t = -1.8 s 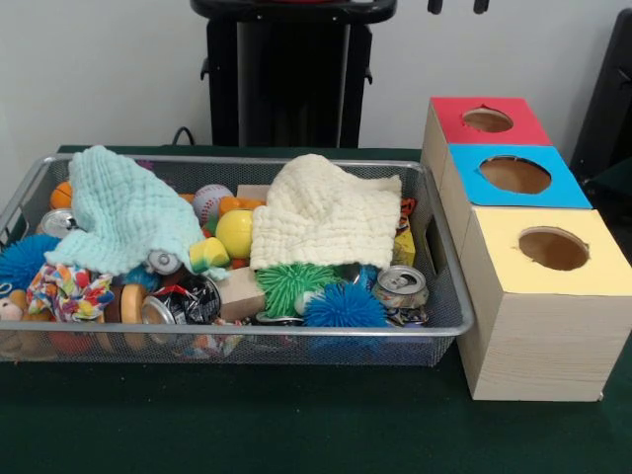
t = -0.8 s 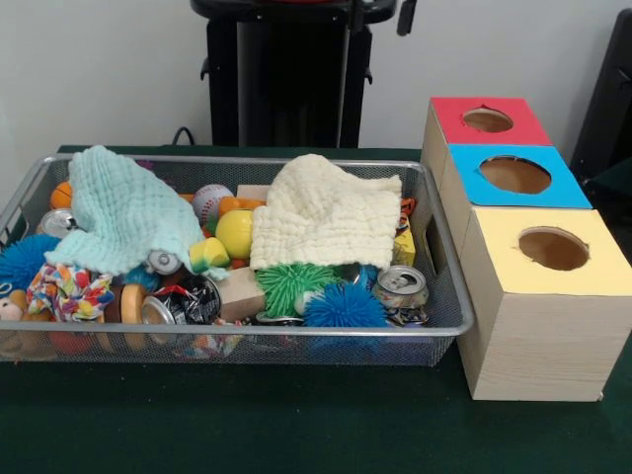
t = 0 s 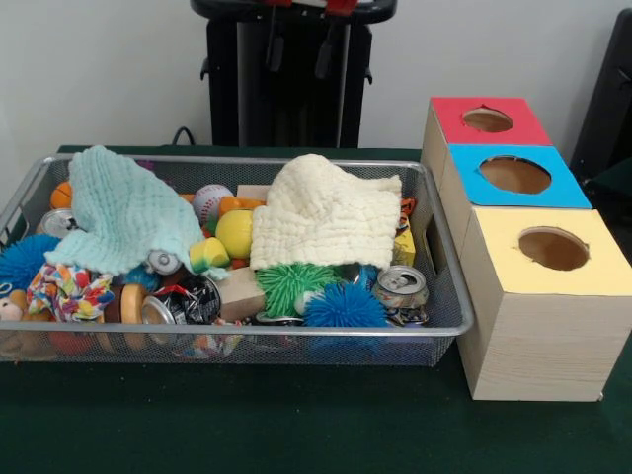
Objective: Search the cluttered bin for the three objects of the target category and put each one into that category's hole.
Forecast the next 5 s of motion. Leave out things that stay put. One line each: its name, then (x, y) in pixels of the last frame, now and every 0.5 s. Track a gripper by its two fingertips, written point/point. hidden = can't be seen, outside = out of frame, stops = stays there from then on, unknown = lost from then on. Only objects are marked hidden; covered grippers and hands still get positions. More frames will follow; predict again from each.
gripper: (308, 74)/(272, 70) (266, 107)/(229, 103) (258, 136)/(221, 132) (255, 143)/(219, 140) (221, 144)/(184, 141) (189, 145)/(152, 140) (175, 151)/(135, 145) (126, 160)/(82, 153) (68, 183)/(20, 174) (29, 212)/outside (35, 239)/outside

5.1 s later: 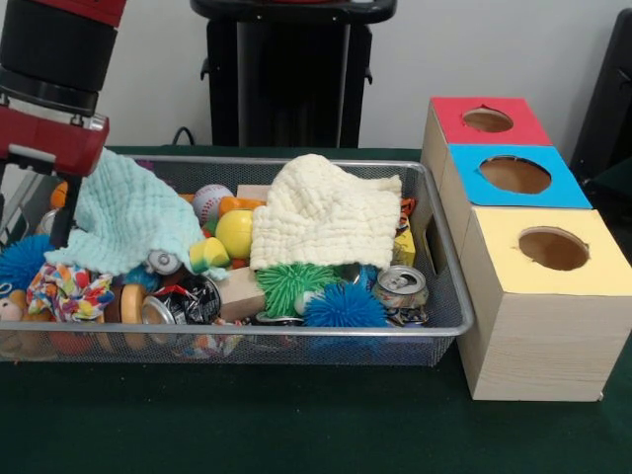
gripper: (40, 246)/outside (55, 263)/(6, 255) (31, 273)/outside (19, 283)/outside (32, 306)/outside (51, 319)/(6, 314) (49, 321)/(4, 316) (40, 320)/outside (36, 325)/outside (30, 329)/outside (10, 326)/outside

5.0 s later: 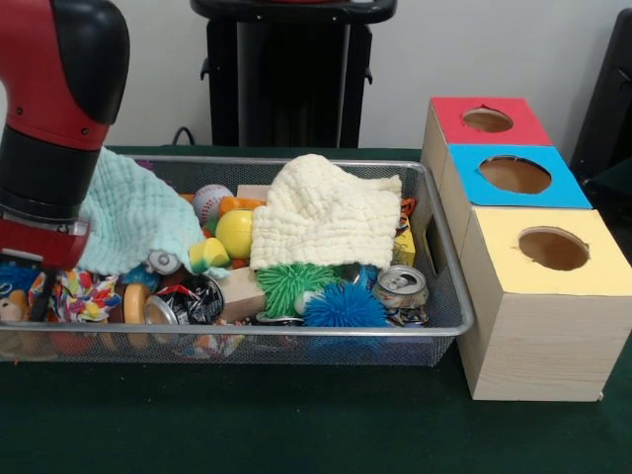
multicolored patterned cloth: (74, 294) (74, 294) (74, 294) (74, 294) (74, 294) (76, 295) (77, 298) (81, 299) (87, 300) (89, 300) (83, 300)
gripper: (15, 327)/outside outside outside outside outside (37, 273)/outside (29, 289)/outside (40, 299)/outside (48, 308)/(4, 303) (50, 314)/(7, 309) (34, 317)/outside

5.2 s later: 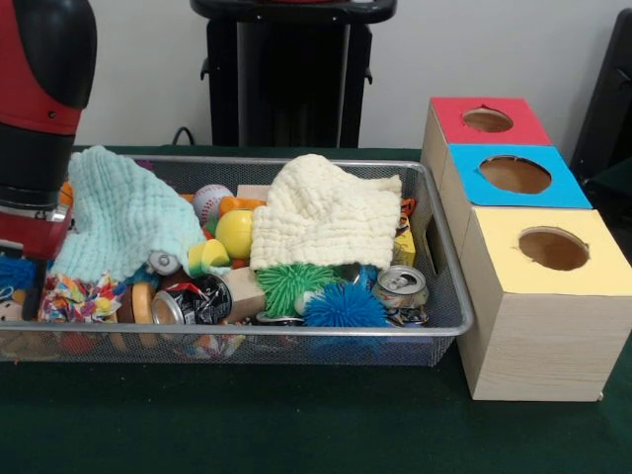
gripper: (14, 319)/outside outside outside (19, 322)/outside (39, 314)/outside (33, 316)/outside (33, 318)/outside (29, 324)/outside outside (1, 334)/(1, 334) (39, 334)/outside

